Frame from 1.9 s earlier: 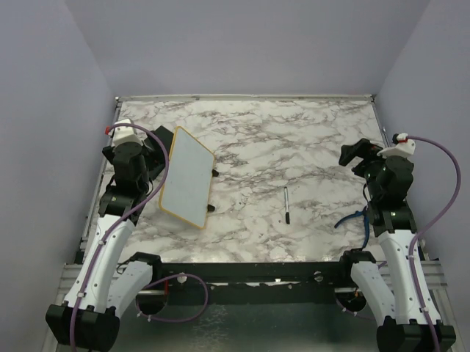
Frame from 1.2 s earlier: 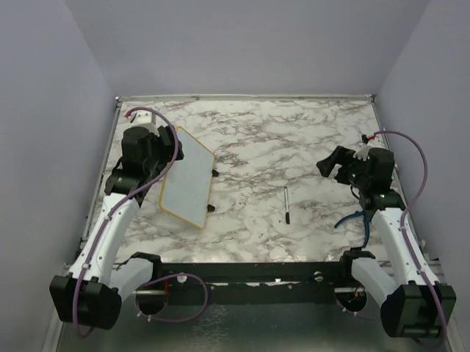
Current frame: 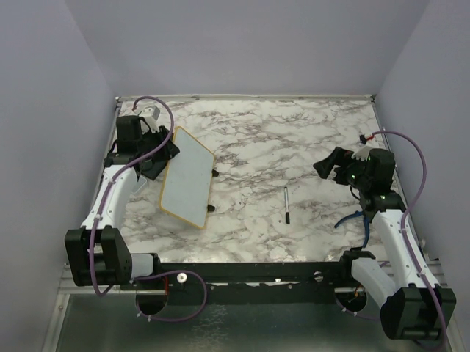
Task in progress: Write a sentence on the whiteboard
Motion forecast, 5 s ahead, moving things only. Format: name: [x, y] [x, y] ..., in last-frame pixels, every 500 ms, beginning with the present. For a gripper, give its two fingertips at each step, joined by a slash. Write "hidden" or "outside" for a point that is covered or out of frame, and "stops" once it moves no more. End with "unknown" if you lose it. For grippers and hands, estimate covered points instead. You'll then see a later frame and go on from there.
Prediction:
yellow-framed whiteboard: [188, 177] [189, 175] [197, 170] [204, 166] [210, 162] [210, 160] [206, 164] stops
robot's left gripper: [173, 150]/[178, 149] [184, 148]/[184, 148] [199, 141]/[199, 141] [218, 134]/[218, 134] [227, 131]/[227, 131] [223, 134]/[223, 134] [218, 137]/[218, 137] [206, 136]/[219, 143] [195, 113]/[213, 122] [171, 111]/[200, 116] [166, 139]/[193, 138]
robot's right gripper: [315, 164]/[335, 168] [315, 164]/[335, 168] [315, 164]/[335, 168] [315, 165]/[335, 169] [315, 165]/[335, 169] [315, 165]/[335, 170] [315, 165]/[335, 170] [315, 165]/[335, 170] [313, 166]/[333, 170] [283, 183]/[300, 183] [282, 193]/[296, 193]

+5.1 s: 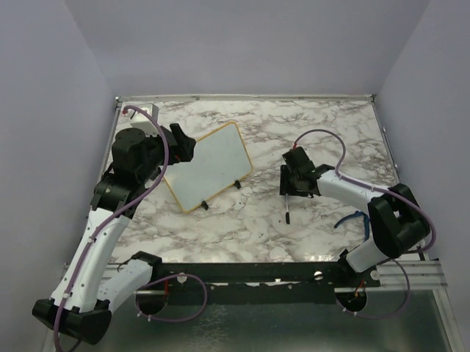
white marker pen: [286, 205] [286, 205] [285, 205] [283, 198] [277, 167] [269, 163] [268, 165] [267, 166] [262, 165] [262, 167] [264, 169]
black marker cap: [288, 218] [288, 218] [285, 218] [282, 211] [274, 185] [265, 182] [264, 185] [264, 187] [259, 186] stops
robot's left gripper: [167, 142]/[194, 140] [169, 146]/[195, 144] [169, 147]/[195, 145] [183, 150]/[207, 151] [243, 173]/[261, 180] [265, 176]/[274, 186] [271, 186]/[273, 190] [271, 192]/[271, 193] [266, 189]/[267, 189] [266, 189]/[267, 189] [266, 193]/[266, 193]
robot's right gripper: [281, 192]/[294, 192] [283, 193]/[293, 194] [283, 195]/[287, 195] [284, 188]/[284, 189] [278, 151]/[279, 151] [269, 153]/[270, 153] [270, 153]/[270, 152] [268, 158]/[270, 151] [258, 159]/[261, 157] [257, 161]/[257, 161] [261, 163]/[261, 162]

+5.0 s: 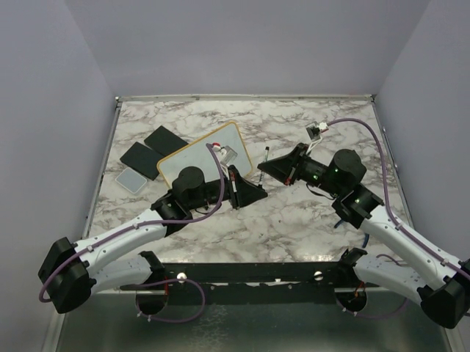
white marker pen: [264, 169] [263, 173] [268, 169] [286, 146] [298, 151] [310, 155] [308, 153] [302, 151] [288, 152] [273, 151] [268, 153]
black marker cap: [260, 188] [259, 193] [259, 200] [257, 221] hidden hidden hidden [265, 220] stops
robot's left gripper: [266, 192]/[266, 193] [265, 198]/[265, 198] [267, 204]/[267, 205] [259, 225]/[260, 225] [264, 217]/[264, 217] [260, 220]/[264, 223] [253, 210]/[274, 225] [256, 185]/[279, 199] [241, 161]/[262, 171] [249, 160]/[264, 177] [257, 163]/[266, 177]
robot's right gripper: [261, 162]/[261, 162] [260, 166]/[261, 166] [266, 163]/[266, 163] [284, 140]/[284, 139] [304, 142]/[305, 142] [310, 148]/[311, 148] [310, 149]/[311, 149] [301, 143]/[302, 143] [282, 146]/[283, 145] [268, 149]/[268, 149] [264, 152]/[264, 152]

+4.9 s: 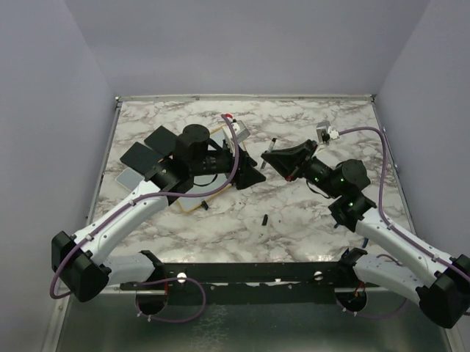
white marker pen: [268, 153] [268, 152] [260, 153] [237, 158] [219, 160] [203, 160] [190, 159] [180, 158] [176, 158] [173, 159] [171, 160]
robot's left gripper: [258, 164]/[266, 177] [222, 143]/[239, 155] [150, 132]/[176, 129] [134, 136]/[161, 130] [135, 147]/[162, 141] [130, 151]/[157, 143] [125, 153]/[151, 144] [129, 152]/[152, 144] stops
robot's right gripper: [264, 152]/[264, 152] [270, 149]/[270, 148] [262, 149]/[263, 148] [237, 154]/[237, 154] [215, 159]/[216, 158] [203, 153]/[203, 152] [187, 155]/[187, 154] [178, 153]/[179, 152] [173, 153]/[173, 152] [169, 153]/[169, 153] [168, 155]/[169, 154]

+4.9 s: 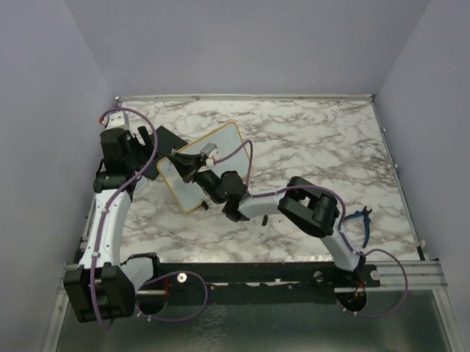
white marker pen: [171, 160] [171, 160] [172, 164] [173, 167] [175, 169] [172, 164] stops
robot's left gripper: [130, 152]/[152, 144] [130, 152]/[153, 144] [131, 152]/[153, 144] [131, 152]/[153, 144] [130, 152]/[153, 144] [133, 151]/[152, 145] [136, 155]/[154, 149] [138, 158]/[155, 152] stops
robot's right gripper: [168, 155]/[169, 154] [168, 155]/[169, 155] [169, 160]/[169, 159] [170, 164]/[171, 163] [171, 165]/[172, 164] [168, 159]/[169, 158] stops

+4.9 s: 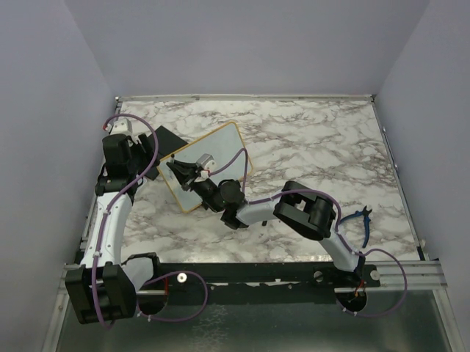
white marker pen: [171, 166] [173, 166] [176, 167] [179, 164] [176, 159] [175, 161] [175, 162] [175, 162] [177, 164] [180, 167] [184, 170]
robot's right gripper: [169, 160]/[170, 160] [171, 160]/[172, 160] [173, 160]/[174, 160] [178, 159]/[178, 159] [172, 152]/[173, 152] [171, 154]/[172, 153] [171, 156]/[172, 155] [172, 156]/[173, 155] [173, 158]/[174, 158] [176, 161]/[176, 161] [178, 164]/[179, 164]

